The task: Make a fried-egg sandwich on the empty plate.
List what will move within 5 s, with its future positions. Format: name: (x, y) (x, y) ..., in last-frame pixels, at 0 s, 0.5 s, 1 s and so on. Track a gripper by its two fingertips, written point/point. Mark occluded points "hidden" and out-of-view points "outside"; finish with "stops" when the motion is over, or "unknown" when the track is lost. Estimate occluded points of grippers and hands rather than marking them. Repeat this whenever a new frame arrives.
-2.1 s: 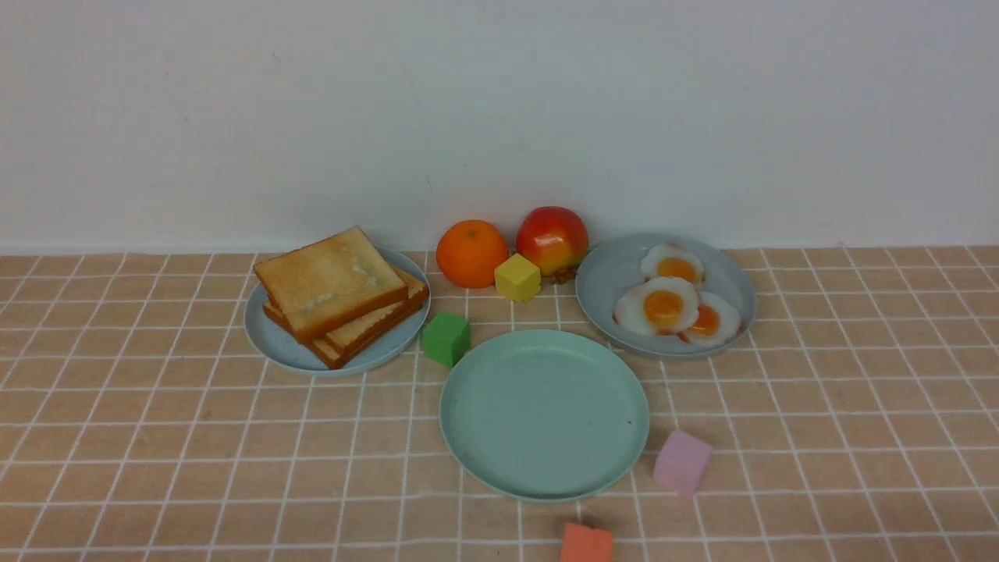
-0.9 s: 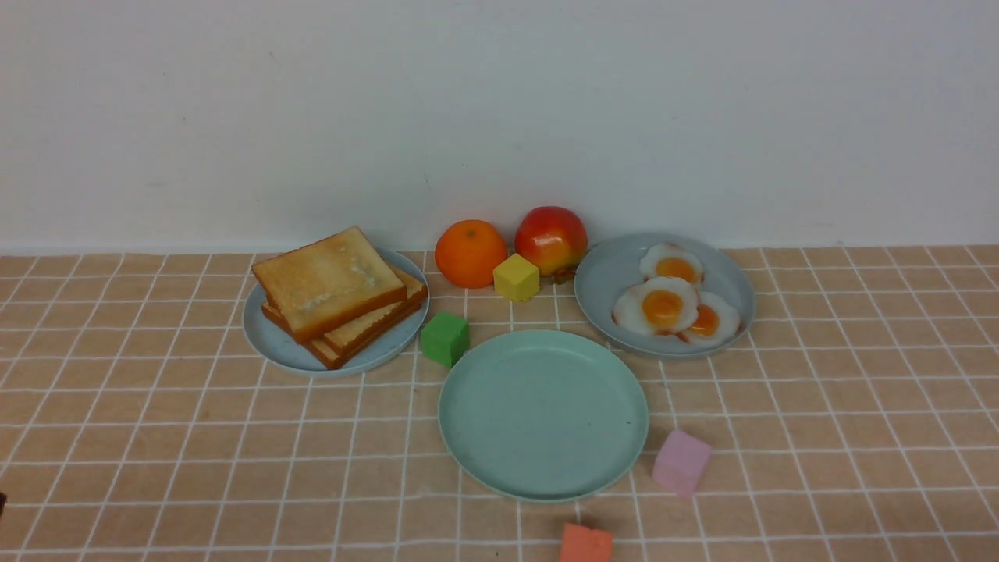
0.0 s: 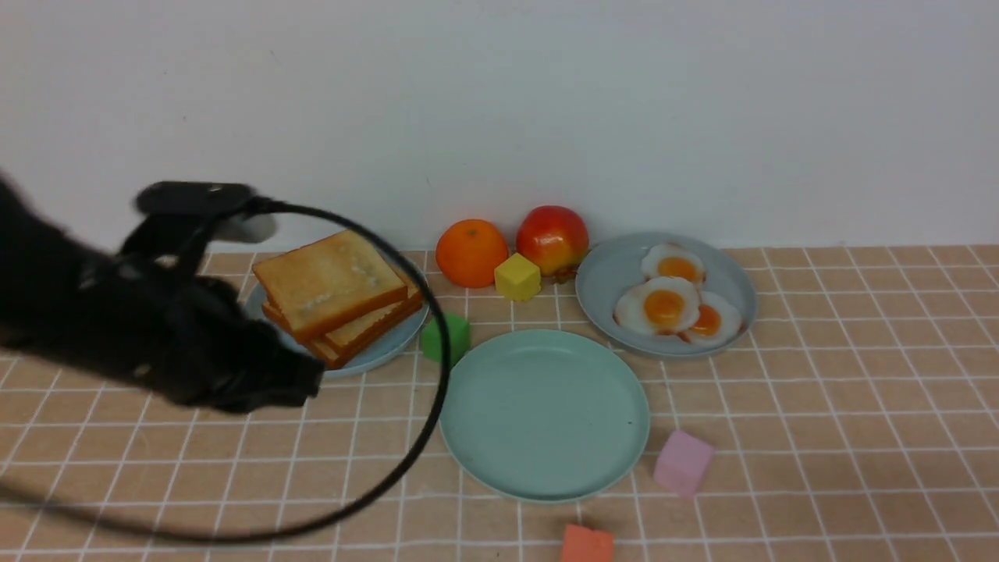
toast slice: (329, 283) (329, 284) (329, 285) (329, 286) (337, 269) (475, 341) (551, 402) (553, 407) stops
robot's left gripper: (296, 390)/(297, 390) (328, 262)/(335, 266) (339, 276)/(367, 306) (341, 291)/(365, 319) (349, 287)/(357, 298) (531, 348)/(538, 359) (578, 415)/(582, 427) (567, 375)/(591, 423) (362, 230)/(363, 231) (180, 354)/(180, 354) (179, 350)/(179, 350)
robot's right gripper: outside outside outside outside outside outside outside (956, 489)/outside (745, 366)/(788, 366) (693, 280)/(727, 284) (669, 286)/(700, 292)

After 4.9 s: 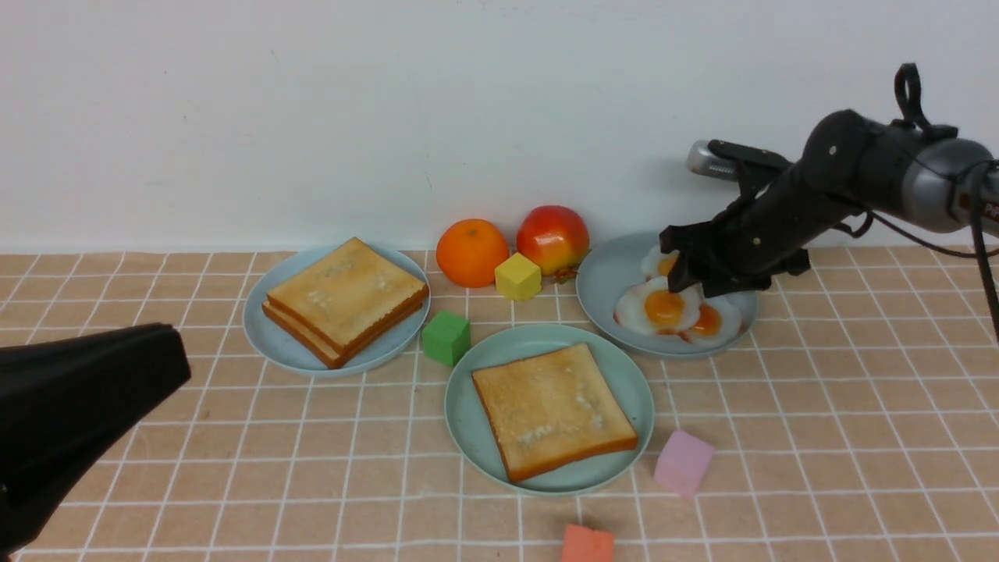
fried egg: (657, 308) (657, 306) (659, 295) (664, 268) (573, 345) (538, 389) (537, 399) (539, 404) stops
robot's left gripper: (179, 350)/(179, 350) (179, 350)/(179, 350) (182, 372)/(182, 372) (157, 390)/(157, 390) (129, 428)/(130, 429) (126, 429)/(129, 431) (168, 472)/(173, 475) (334, 350)/(334, 350) (363, 327)/(363, 327) (359, 303)/(394, 328) (368, 303)/(389, 322)
robot's right gripper: (670, 282)/(703, 287) (664, 282)/(696, 288) (668, 284)/(686, 287) (690, 210)/(698, 212) (582, 317)/(589, 320) (555, 354)/(567, 362) (624, 343)/(661, 352) (923, 333)/(925, 333) outside outside outside

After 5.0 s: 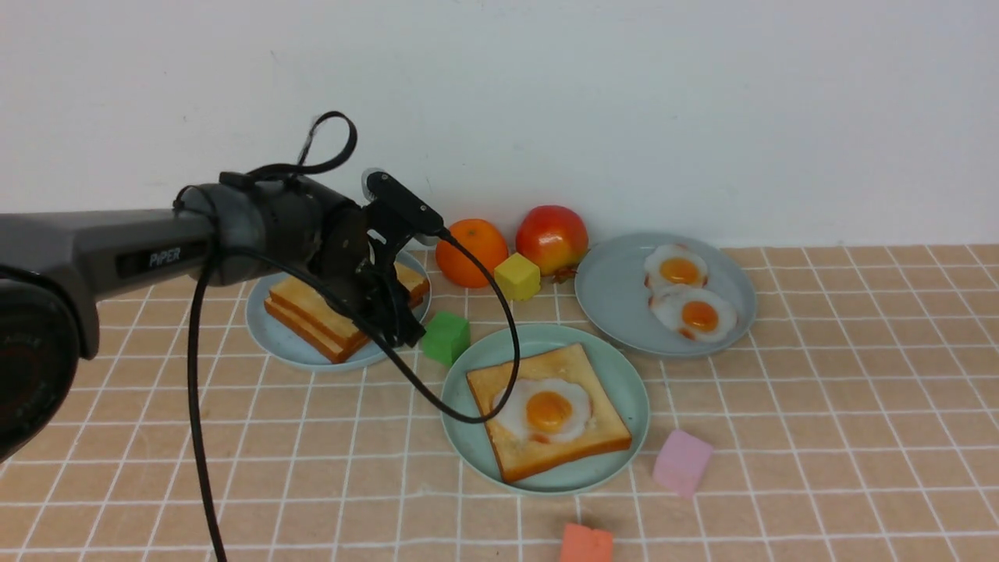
toast slice: (348, 292) (334, 267) (479, 315) (548, 382) (543, 392) stops
robot's left gripper: (368, 303)/(389, 322) (361, 264)/(375, 274) (495, 321)/(508, 336) (567, 398)/(576, 417) (558, 416)/(566, 434) (554, 413)/(574, 451) (611, 287)/(624, 301) (296, 424)/(296, 424) outside outside outside

